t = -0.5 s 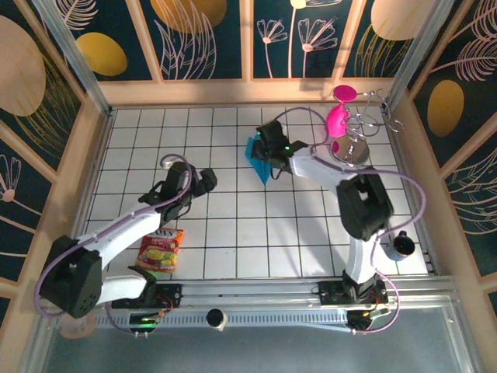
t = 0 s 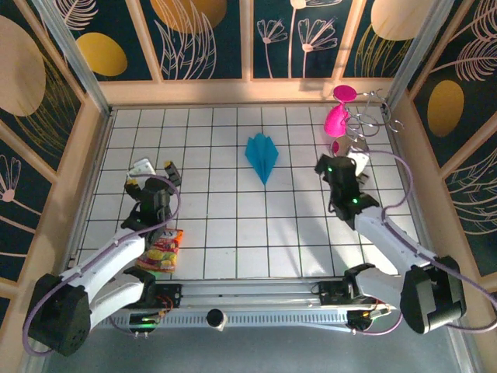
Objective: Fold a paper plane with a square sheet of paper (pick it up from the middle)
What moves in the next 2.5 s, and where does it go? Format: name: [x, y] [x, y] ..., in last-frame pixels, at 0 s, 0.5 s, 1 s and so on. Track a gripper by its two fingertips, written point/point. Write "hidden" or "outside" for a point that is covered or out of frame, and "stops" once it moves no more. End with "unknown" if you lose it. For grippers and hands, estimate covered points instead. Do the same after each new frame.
robot's left gripper: [136, 176]/[164, 164] [125, 185]/[153, 175] [135, 175]/[162, 169] [134, 172]/[162, 168] stops
robot's right gripper: [327, 158]/[353, 170] [356, 176]/[380, 190] [349, 167]/[375, 177] [345, 163]/[371, 171] stops

